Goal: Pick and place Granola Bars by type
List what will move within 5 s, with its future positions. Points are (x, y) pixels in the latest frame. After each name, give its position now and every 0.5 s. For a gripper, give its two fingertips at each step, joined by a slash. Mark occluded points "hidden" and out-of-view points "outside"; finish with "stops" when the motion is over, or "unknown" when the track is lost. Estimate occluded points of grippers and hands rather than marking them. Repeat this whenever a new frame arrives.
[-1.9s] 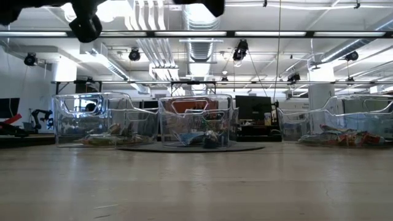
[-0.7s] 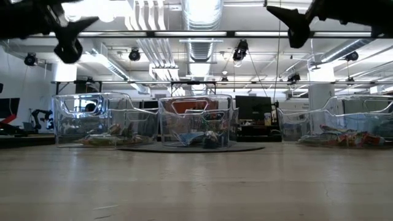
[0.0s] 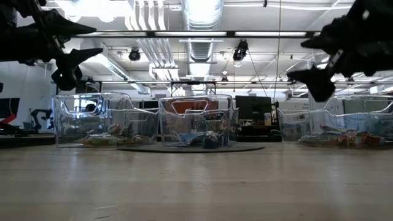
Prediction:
robot's left gripper: (101, 56)/(97, 40) (99, 48)/(93, 31) (99, 51)/(94, 34) (101, 53)/(97, 37) (105, 59)/(103, 45) (105, 60)/(103, 46) (104, 69)/(104, 56) stops
robot's right gripper: (297, 45)/(285, 71) (303, 65)/(292, 88) (309, 44)/(295, 70) (330, 30)/(307, 53) (336, 35)/(313, 54) (337, 34)/(312, 54) (336, 34)/(313, 54) (337, 34)/(313, 54) (337, 34)/(312, 54) (336, 37)/(312, 56) (336, 39)/(312, 58)

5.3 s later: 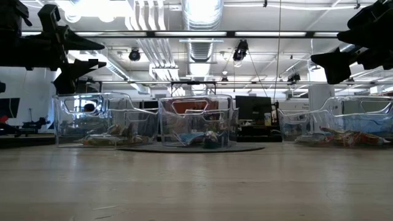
robot's left gripper: (105, 67)/(104, 53) (105, 69)/(105, 60) (96, 56)/(84, 49) (101, 65)/(93, 57) stops
robot's right gripper: (336, 39)/(312, 58) (336, 39)/(312, 58) (336, 39)/(312, 58) (336, 39)/(312, 58) (316, 50)/(303, 59) (316, 51)/(303, 58) (320, 49)/(305, 58) stops

